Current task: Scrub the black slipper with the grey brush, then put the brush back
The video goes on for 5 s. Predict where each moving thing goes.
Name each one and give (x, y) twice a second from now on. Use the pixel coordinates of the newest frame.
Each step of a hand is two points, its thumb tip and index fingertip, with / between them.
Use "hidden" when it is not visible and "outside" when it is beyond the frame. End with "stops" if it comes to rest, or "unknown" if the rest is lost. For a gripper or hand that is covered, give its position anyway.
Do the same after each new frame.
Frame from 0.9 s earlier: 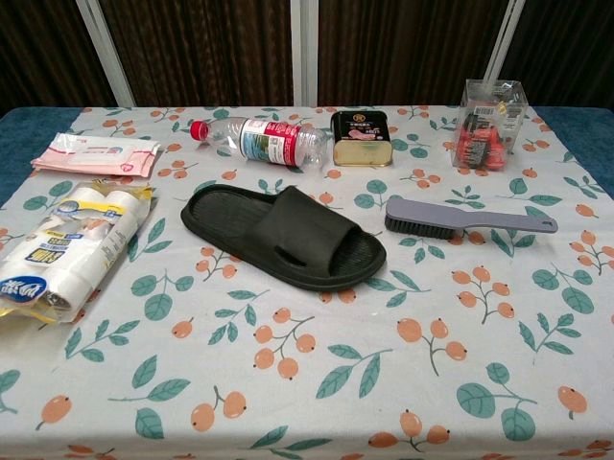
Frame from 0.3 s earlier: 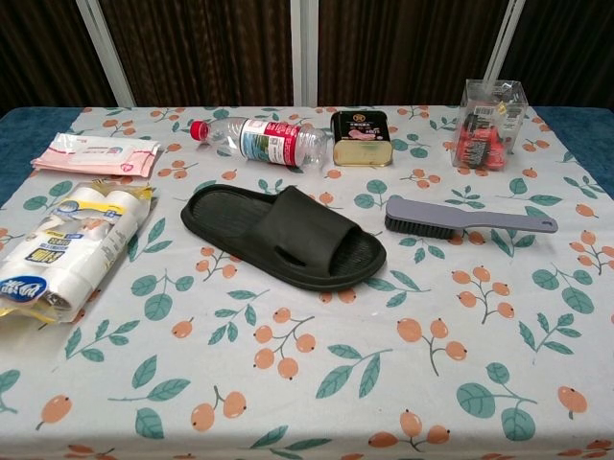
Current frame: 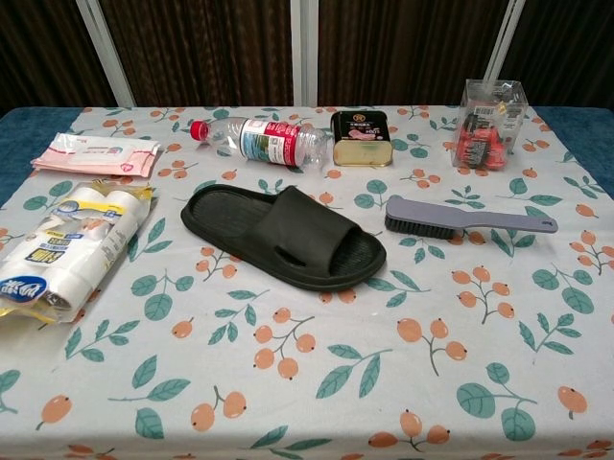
grey brush: (460, 218) (460, 218) (460, 219) (461, 220) (461, 217) (466, 201) (483, 156) (470, 118) (446, 118) (416, 151) (359, 177)
left robot hand: outside outside outside outside outside outside outside (148, 196)/(217, 122) (195, 222)/(260, 163) (202, 234)/(268, 196) (202, 234)/(264, 202)
right robot hand: outside (530, 245)/(496, 201) (510, 255)/(488, 219) (492, 260)/(479, 232) (479, 253)/(476, 226) (470, 237)/(481, 214) (489, 194)/(497, 170) (478, 151)/(489, 128) (452, 146)/(463, 124) (427, 175)/(434, 155) (373, 193)/(377, 177)

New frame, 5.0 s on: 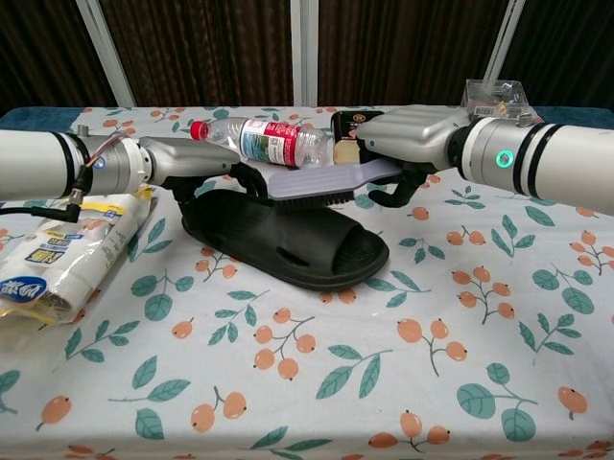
grey brush: (355, 178) (374, 216) (345, 189) (377, 205) (362, 197) (399, 216) (478, 159) (464, 184) (453, 212) stops
left robot hand: (201, 234)/(264, 202) (198, 236)/(260, 203) (199, 234)/(263, 201) (197, 234)/(260, 201) (197, 234)/(259, 201) (195, 235)/(258, 200) (200, 220)/(264, 157) (122, 161)/(173, 78) (84, 163)/(132, 75) outside outside
right robot hand: (369, 195)/(373, 178) (389, 234)/(389, 217) (359, 207)/(361, 191) (394, 221)/(395, 203) (380, 219)/(379, 202) (417, 241)/(416, 224) (488, 187)/(494, 170) (477, 218)/(481, 194) (489, 241)/(450, 194) (564, 173)/(525, 91) outside

